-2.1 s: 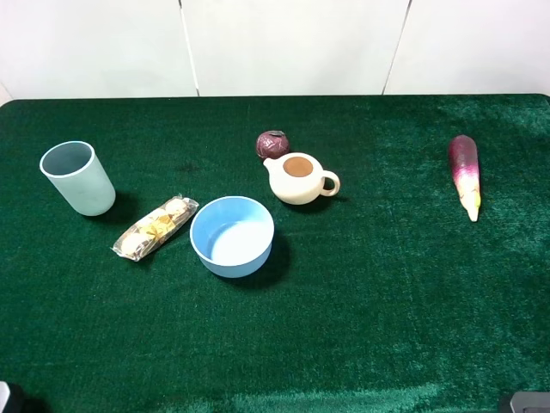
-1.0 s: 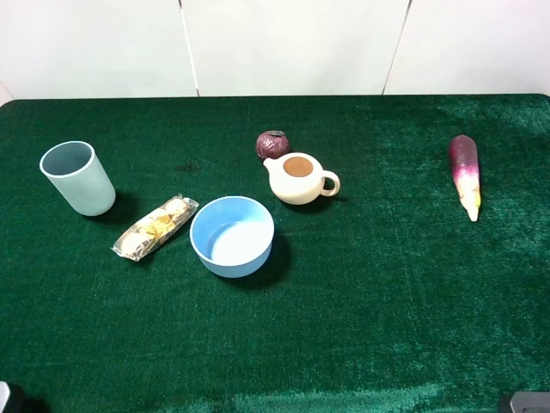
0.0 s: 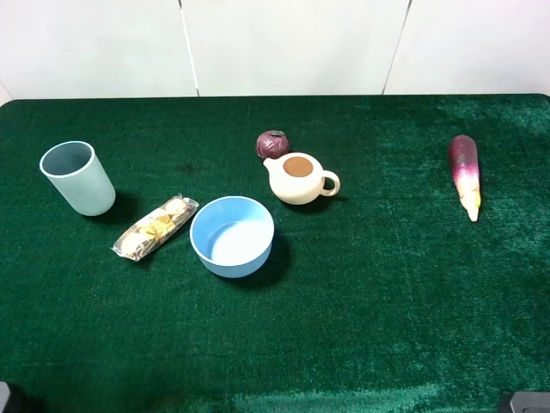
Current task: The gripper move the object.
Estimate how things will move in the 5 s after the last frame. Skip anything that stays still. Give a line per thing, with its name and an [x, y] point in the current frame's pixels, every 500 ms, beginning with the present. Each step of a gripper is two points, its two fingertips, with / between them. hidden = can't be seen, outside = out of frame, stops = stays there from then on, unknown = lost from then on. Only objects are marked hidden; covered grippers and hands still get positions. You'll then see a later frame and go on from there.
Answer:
black robot gripper: outside outside [44, 76]/[53, 65] [136, 85]/[142, 73] [185, 113]/[202, 90] [216, 135]/[246, 103] [246, 149]/[277, 120] [259, 161]/[289, 133] [263, 166]/[293, 139] [264, 167]/[293, 140] [265, 162]/[287, 141]

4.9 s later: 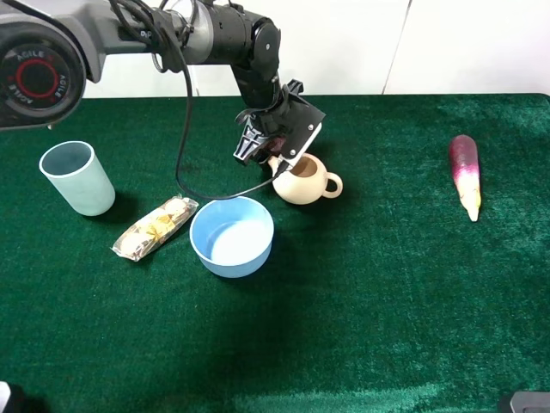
round purple vegetable: [275, 145] [272, 143] [284, 132] [302, 118] [320, 103] [360, 119] [405, 157] [408, 193] [404, 221] [391, 238] [387, 244]
black robot gripper: [266, 162]/[288, 141] [263, 161]/[285, 140] [276, 151]/[295, 128] [296, 136]/[311, 112] [316, 122]/[326, 96] [356, 140]/[366, 111] [398, 181]/[413, 149] [399, 218]/[418, 185] [395, 244]/[414, 212] [382, 257]/[401, 228] [379, 261]/[398, 233]

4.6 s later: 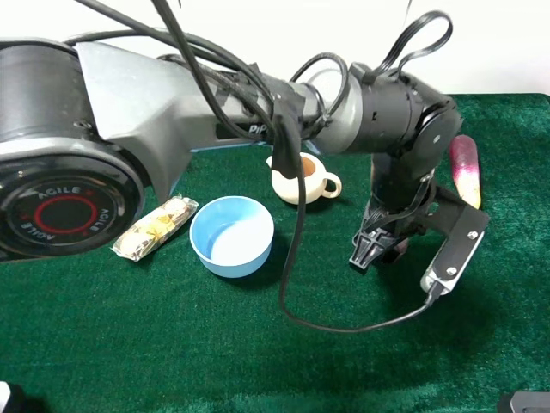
black robot gripper: [379, 261]/[398, 232] [379, 262]/[398, 233] [379, 263]/[397, 234] [377, 264]/[397, 233] [373, 265]/[397, 228] [370, 266]/[398, 222] [369, 266]/[400, 217] [368, 244]/[402, 196] [355, 170]/[387, 129] outside outside

